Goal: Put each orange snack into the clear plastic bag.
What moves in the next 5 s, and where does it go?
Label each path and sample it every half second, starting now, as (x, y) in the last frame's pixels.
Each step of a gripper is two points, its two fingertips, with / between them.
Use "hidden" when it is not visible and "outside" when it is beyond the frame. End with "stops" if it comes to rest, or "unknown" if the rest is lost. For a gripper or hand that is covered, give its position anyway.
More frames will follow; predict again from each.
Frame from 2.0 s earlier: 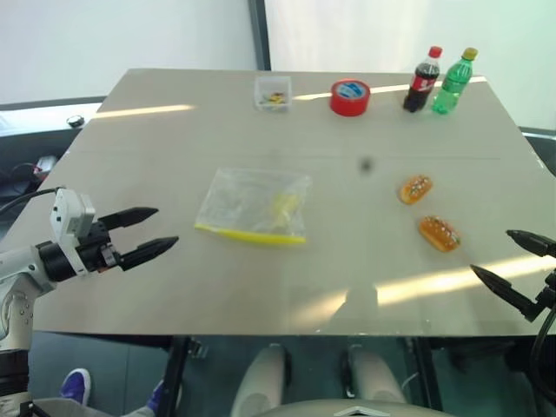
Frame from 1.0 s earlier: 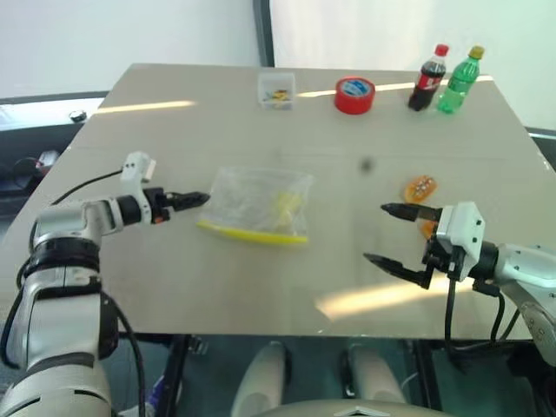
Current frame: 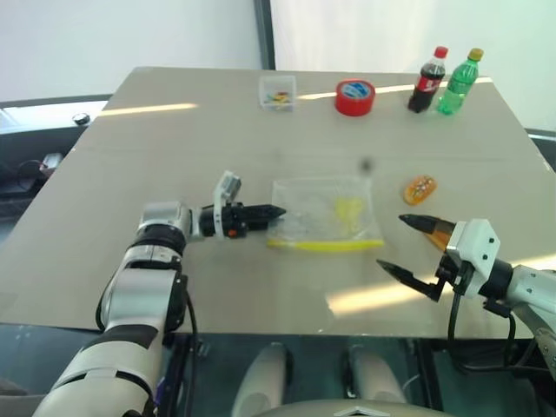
clear plastic bag with yellow zipper: (324, 215) (344, 214) (320, 187) (309, 174) (302, 165) (303, 166) (300, 160) (298, 159) (301, 157) stops
left gripper: (286, 210)/(278, 218) (312, 215)/(308, 218) (302, 183)/(300, 185) (293, 169)/(292, 172) (286, 159)/(281, 171) (284, 154)/(285, 175) (289, 151)/(311, 180) (295, 159)/(304, 171) (296, 165)/(299, 169) (284, 162)/(286, 165) (288, 168)/(289, 170)
right gripper: (399, 217)/(376, 260) (394, 216)/(372, 258) (378, 203)/(354, 243) (354, 186)/(335, 216) (350, 171)/(345, 182) (348, 157)/(347, 162) (337, 140)/(335, 145) (336, 142)/(335, 147) (341, 149)/(339, 152) (348, 163)/(345, 167) (318, 155)/(315, 158)

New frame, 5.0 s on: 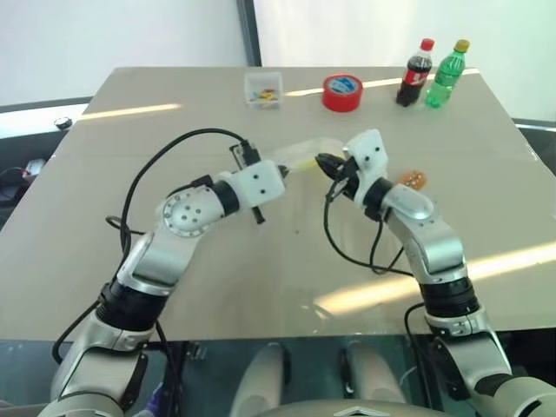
clear plastic bag with yellow zipper: (302, 156) (297, 159) (301, 158) (302, 158) (302, 166) (300, 167) (296, 164) (291, 153) (290, 147) (295, 148) (299, 153)
orange bread roll with sprinkles: (410, 185) (410, 185) (410, 185) (410, 185) (410, 185) (410, 185) (410, 185) (410, 185) (410, 185) (401, 175) (364, 162)
left gripper: (288, 168)/(289, 170) (288, 167)/(289, 169) (285, 167)/(287, 169) (289, 170)/(291, 172) (298, 179)/(299, 182) (297, 183)/(298, 185) (289, 179)/(290, 182) (276, 168)/(277, 170) (270, 161)/(271, 164) (274, 163)/(276, 166) (284, 166)/(286, 169)
right gripper: (318, 155)/(315, 158) (312, 162)/(309, 166) (313, 160)/(311, 164) (314, 165)/(311, 168) (308, 167)/(310, 175) (321, 169)/(316, 183) (339, 168)/(323, 184) (377, 169)/(359, 178) (420, 176)/(390, 179) (413, 171)/(389, 176) (374, 158)/(356, 166)

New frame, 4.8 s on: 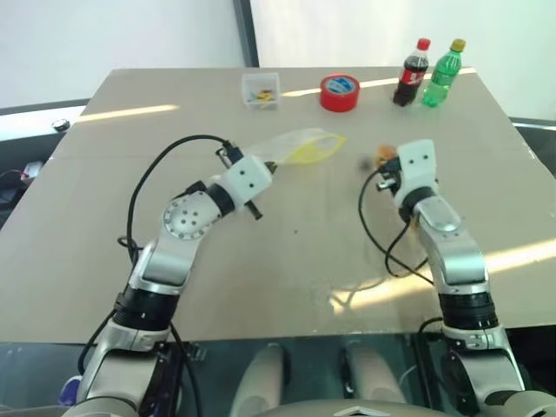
clear plastic bag with yellow zipper: (297, 149) (301, 160) (304, 167) (307, 174) (309, 178) (306, 178) (299, 182) (294, 184) (296, 182) stops
orange bread roll with sprinkles: (387, 160) (328, 165) (328, 172) (328, 179) (327, 184) (327, 184) (326, 184) (319, 185) (315, 189) stops
orange bread roll with sprinkles: (437, 228) hidden hidden hidden (421, 216) (370, 199) (330, 198) (316, 190) (305, 184) stops
left gripper: (276, 163)/(278, 166) (296, 171)/(298, 175) (293, 170)/(295, 173) (290, 168)/(291, 171) (287, 168)/(289, 171) (286, 173)/(288, 177) (290, 195)/(291, 199) (290, 206)/(291, 209) (280, 189)/(282, 192) (275, 178)/(278, 182) (275, 178)/(278, 182)
right gripper: (399, 159)/(379, 167) (337, 155)/(321, 164) (378, 181)/(361, 191) (420, 206)/(401, 217) (428, 212)/(410, 222) (379, 197)/(365, 207) (336, 192)/(324, 206) (323, 176)/(309, 201) (347, 179)/(332, 208) (353, 189)/(344, 205) (346, 195)/(340, 205)

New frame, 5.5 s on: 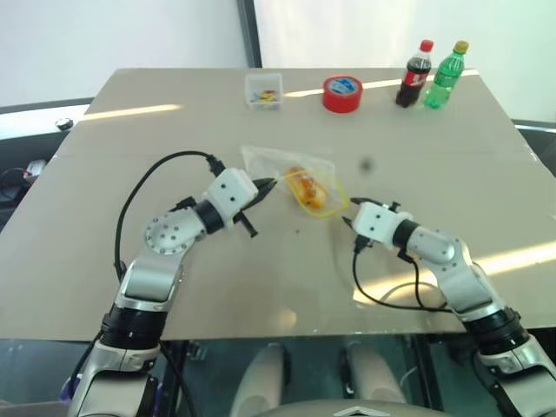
clear plastic bag with yellow zipper: (296, 179) (302, 178) (312, 172) (316, 182) (319, 192) (317, 188) stops
orange bread roll with sprinkles: (311, 193) (318, 186) (330, 177) (334, 178) (339, 180) stops
orange bread roll with sprinkles: (300, 183) (303, 178) (309, 171) (312, 177) (314, 183) stops
left gripper: (275, 178)/(277, 182) (273, 172)/(276, 175) (276, 157)/(278, 160) (282, 180)/(284, 184) (288, 203)/(289, 207) (294, 192)/(295, 196) (296, 191)/(297, 195) (295, 193)/(296, 196) (296, 192)/(297, 196) (296, 192)/(297, 195) (292, 188)/(293, 191)
right gripper: (350, 199)/(341, 216) (351, 187)/(347, 197) (364, 164)/(361, 173) (365, 184)/(359, 199) (365, 204)/(357, 225) (318, 184)/(312, 207) (301, 180)/(297, 201) (299, 182)/(296, 199) (299, 187)/(297, 199) (299, 191)/(298, 197) (336, 187)/(335, 194)

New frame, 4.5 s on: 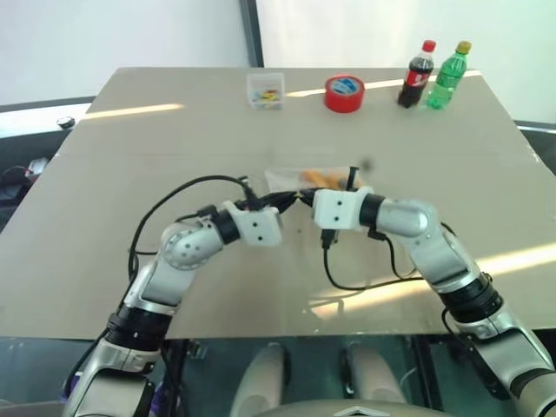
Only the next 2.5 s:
clear plastic bag with yellow zipper: (317, 187) (317, 186) (316, 184) (313, 147) (318, 169) (318, 200)
orange bread roll with sprinkles: (341, 182) (341, 182) (341, 181) (341, 175) (345, 168) (343, 182)
orange bread roll with sprinkles: (318, 182) (317, 181) (316, 180) (309, 175) (321, 167) (321, 183)
left gripper: (296, 192)/(297, 195) (292, 188)/(293, 191) (288, 183)/(288, 187) (262, 101)/(266, 104) (278, 175)/(280, 179) (231, 206)/(252, 241)
right gripper: (299, 191)/(298, 197) (336, 187)/(335, 194) (374, 183)/(372, 190) (381, 105)/(377, 113) (378, 173)/(375, 180) (431, 209)/(404, 243)

